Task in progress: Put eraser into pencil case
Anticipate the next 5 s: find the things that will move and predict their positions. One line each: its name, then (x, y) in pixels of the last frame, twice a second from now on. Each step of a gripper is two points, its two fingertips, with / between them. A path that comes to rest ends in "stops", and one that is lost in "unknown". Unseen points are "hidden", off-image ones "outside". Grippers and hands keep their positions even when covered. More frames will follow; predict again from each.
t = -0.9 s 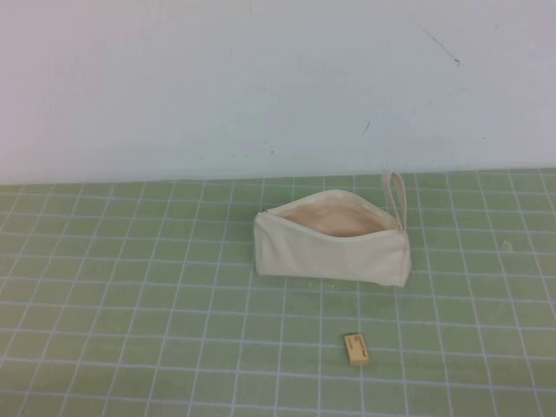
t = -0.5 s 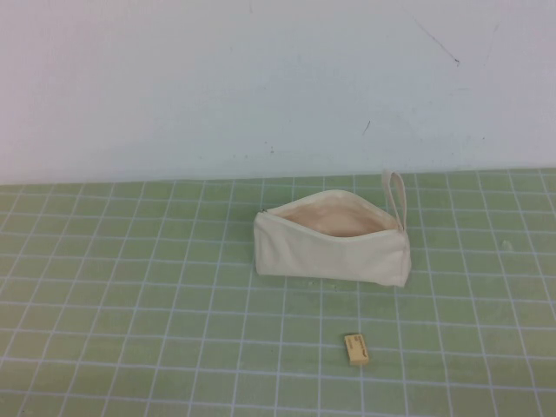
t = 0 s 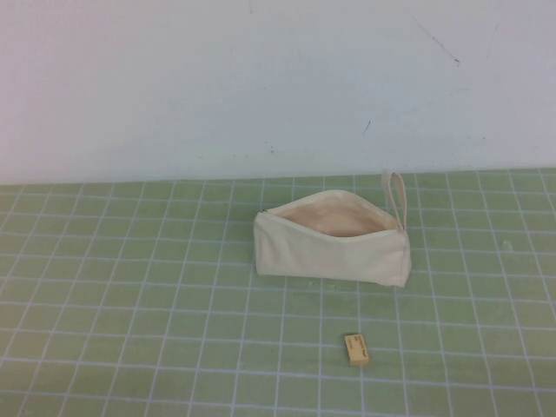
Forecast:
small yellow eraser: (356, 349) (356, 349) (356, 349) (356, 349) (356, 349) (356, 349) (356, 349) (356, 349) (357, 354) (357, 361) hidden
robot's right gripper: outside outside outside outside outside (466, 345)/(466, 345) (375, 328)/(375, 328) (341, 344)/(367, 335) (345, 348)/(360, 344) (331, 325)/(344, 321) (316, 182)/(329, 174)

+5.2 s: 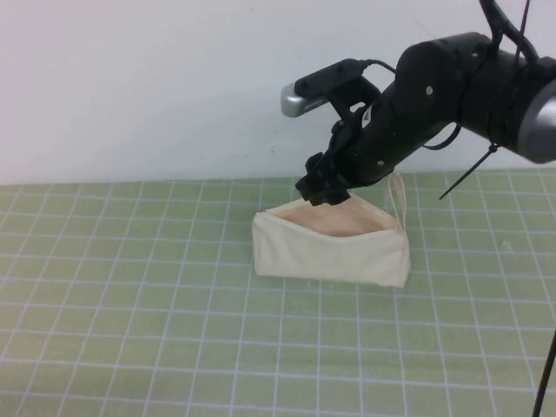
robot's right gripper: (313, 194)/(339, 180) (413, 65)/(414, 64) outside outside outside outside outside outside stops

